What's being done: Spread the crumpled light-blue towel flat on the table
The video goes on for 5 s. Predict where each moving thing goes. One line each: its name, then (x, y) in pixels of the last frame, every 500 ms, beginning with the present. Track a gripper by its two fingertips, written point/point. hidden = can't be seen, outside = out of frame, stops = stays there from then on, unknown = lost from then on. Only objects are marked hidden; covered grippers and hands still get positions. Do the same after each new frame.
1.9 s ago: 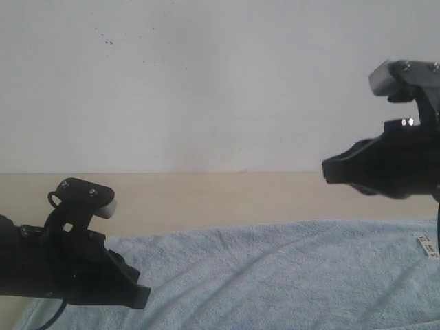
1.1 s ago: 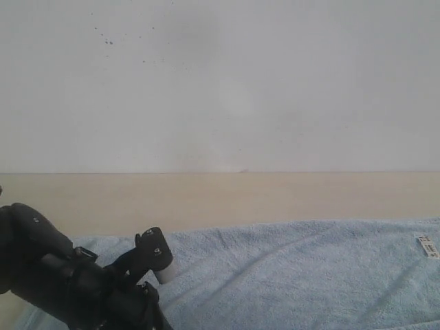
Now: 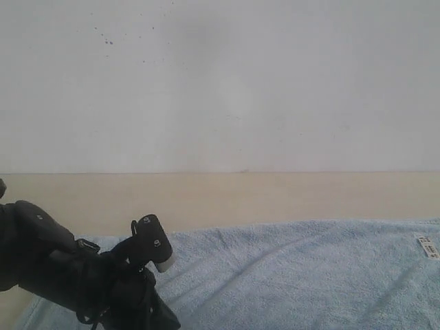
light-blue towel: (249, 279) (249, 279) (249, 279) (249, 279) (249, 279) (249, 279) (249, 279) (249, 279) (249, 279) (250, 279) (277, 280)
robot's left gripper: (177, 324)/(179, 327) (178, 324)/(179, 327) outside outside outside (160, 302)/(162, 304) (64, 181)/(66, 182) (49, 231)/(52, 231) (55, 241)/(81, 235) (80, 255)/(82, 255) (142, 306)/(142, 308)
robot's right gripper: outside outside outside (426, 316)/(427, 316) outside (399, 278)/(399, 278) (424, 243)/(424, 243) (422, 244)/(423, 244) (420, 249)/(420, 249) (418, 251)/(419, 252) (416, 253)/(417, 253)

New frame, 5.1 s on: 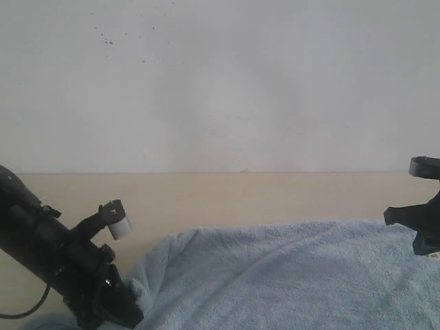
light-blue towel: (283, 280) (293, 280) (307, 280) (320, 280) (319, 282) stops
robot's left gripper: (142, 321)/(143, 323) outside (201, 272)/(209, 302) outside outside outside outside outside outside outside outside
robot's right gripper: (416, 252)/(416, 252) (414, 252)/(414, 252) (417, 262)/(417, 262) (416, 275)/(417, 275) (400, 271)/(400, 271) (391, 272)/(391, 272) (390, 273)/(391, 273) (390, 273)/(391, 273) (390, 271)/(391, 271) (385, 269)/(385, 269) (376, 266)/(376, 266)

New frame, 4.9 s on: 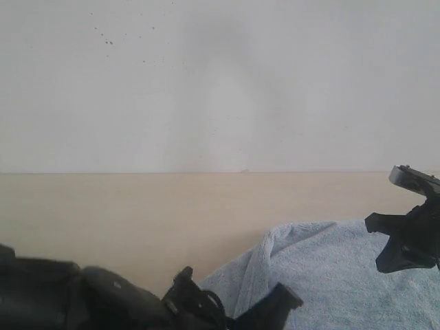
robot's right gripper: (377, 267)/(377, 267) (366, 267)/(366, 267) (364, 262)/(364, 262) (340, 267)/(340, 267) (341, 265)/(341, 265) (317, 301)/(317, 301) outside outside outside outside outside

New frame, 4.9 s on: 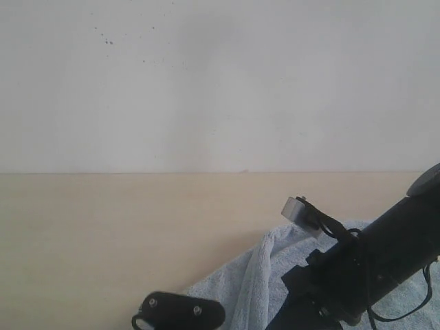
light-blue towel: (318, 283) (318, 283) (318, 283) (318, 283) (318, 283) (318, 283) (318, 283) (317, 283) (299, 282) (256, 278) (248, 278)
robot's left gripper: outside outside outside outside outside outside outside outside (183, 310)/(187, 311) (70, 244)/(73, 245) (59, 213)/(62, 214)
robot's right gripper: outside outside outside (302, 320)/(302, 320) (315, 307)/(315, 307) (306, 303)/(306, 304) (286, 325)/(286, 325) (285, 326)/(285, 326) (286, 325)/(287, 325) (291, 304)/(291, 304) (317, 288)/(317, 288)

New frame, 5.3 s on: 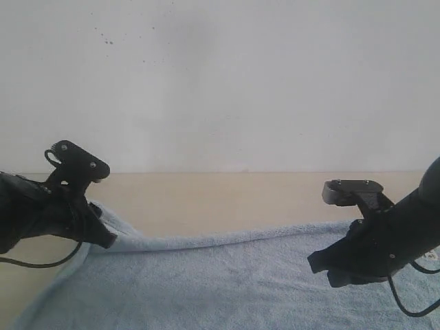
robot's left gripper: (75, 204)/(99, 219) (99, 211)/(102, 212) (131, 296)/(133, 297) (121, 308)/(123, 309) (117, 293)/(119, 294) (116, 210)/(118, 211) (118, 222)/(119, 223) (114, 225)/(116, 226) (113, 230)/(115, 231) (109, 227)/(111, 227) (107, 223)/(109, 224)
robot's right gripper: (329, 283)/(330, 283) (433, 258)/(434, 258) outside outside outside outside (436, 234)/(436, 234) (435, 244)/(435, 244) outside outside outside

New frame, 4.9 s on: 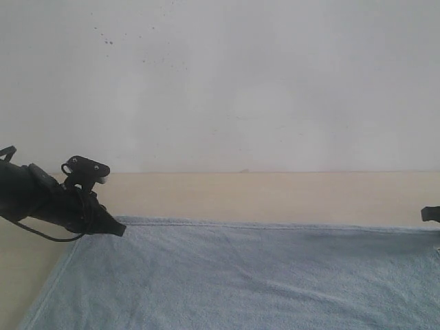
robot's left gripper: (107, 224)/(108, 224) (92, 165)/(94, 165) outside outside outside outside outside outside outside outside outside
robot's right gripper: outside (438, 177)/(438, 177) (438, 151)/(438, 151) outside outside outside outside outside stops

